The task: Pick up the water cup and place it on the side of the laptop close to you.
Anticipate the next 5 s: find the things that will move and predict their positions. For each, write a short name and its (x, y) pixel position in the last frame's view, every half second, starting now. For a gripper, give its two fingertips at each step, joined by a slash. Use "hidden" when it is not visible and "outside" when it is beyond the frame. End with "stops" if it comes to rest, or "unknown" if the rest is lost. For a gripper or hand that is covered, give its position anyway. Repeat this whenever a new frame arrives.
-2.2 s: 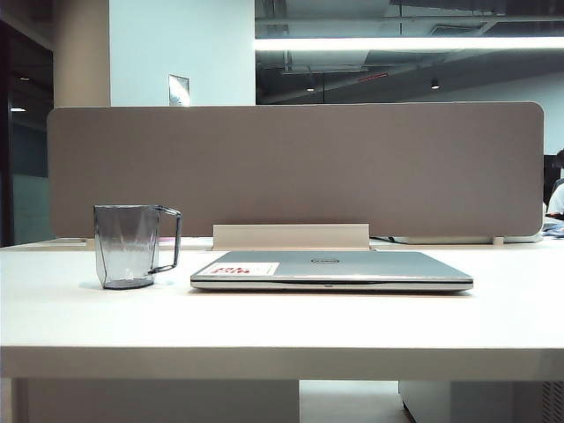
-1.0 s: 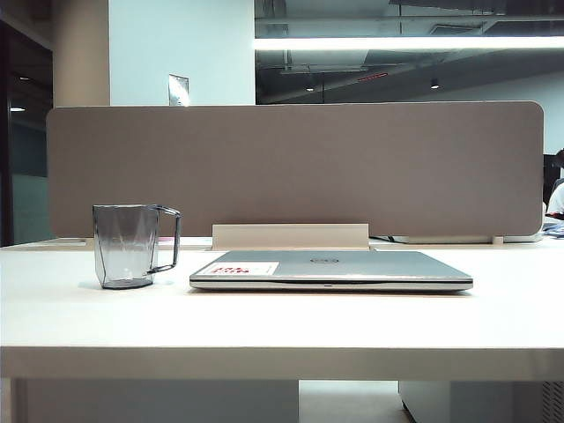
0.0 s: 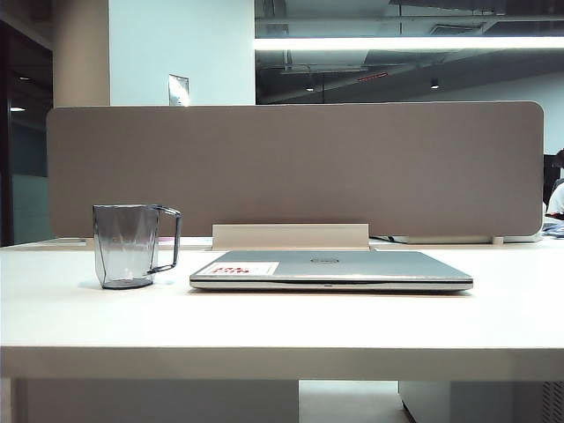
clear cup with handle: (132, 246) (132, 246) (132, 246) (132, 246) (132, 246) (132, 246) (132, 246) (132, 246) (138, 246) (144, 242) (150, 223)
robot's right gripper: outside (550, 43)/(550, 44) (454, 55)/(455, 55) (328, 113)/(329, 113) (224, 146)/(237, 151) (154, 195)/(182, 202) (169, 216)/(197, 220) (157, 222)/(184, 226) (178, 230)/(202, 235) (182, 231)/(200, 235) (189, 241)/(194, 242)

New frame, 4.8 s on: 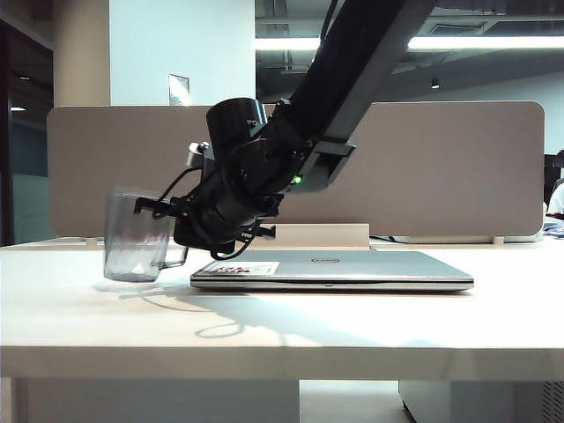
clear cup with handle: (142, 235) (163, 205) (189, 181) (263, 141) (321, 143) (333, 183) (344, 215) (345, 237) (350, 252) (353, 257) (351, 259)
robot's right gripper: (184, 241)/(187, 242) (189, 236)/(191, 236) (231, 183)/(233, 183) (296, 140)/(298, 141) (369, 144)/(371, 144) (378, 191)/(381, 191) (399, 219)/(401, 220) (394, 244)/(397, 244) (399, 250)/(401, 250) (401, 257)/(404, 258) (396, 259)/(406, 260)

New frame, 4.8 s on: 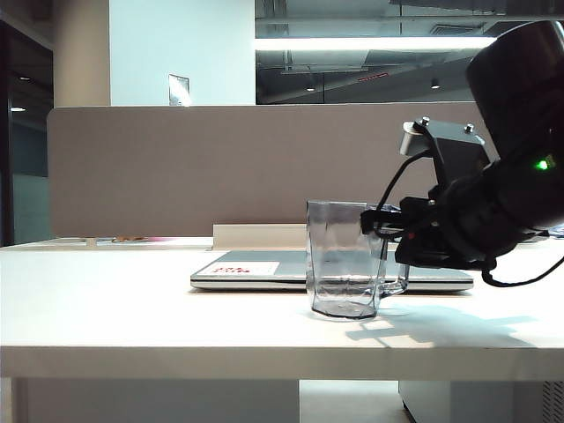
robot's right gripper: (396, 259)/(406, 259) (395, 257)/(406, 258) (402, 259)/(418, 260) (416, 225)/(434, 225) (547, 186)/(548, 186) outside outside outside outside stops

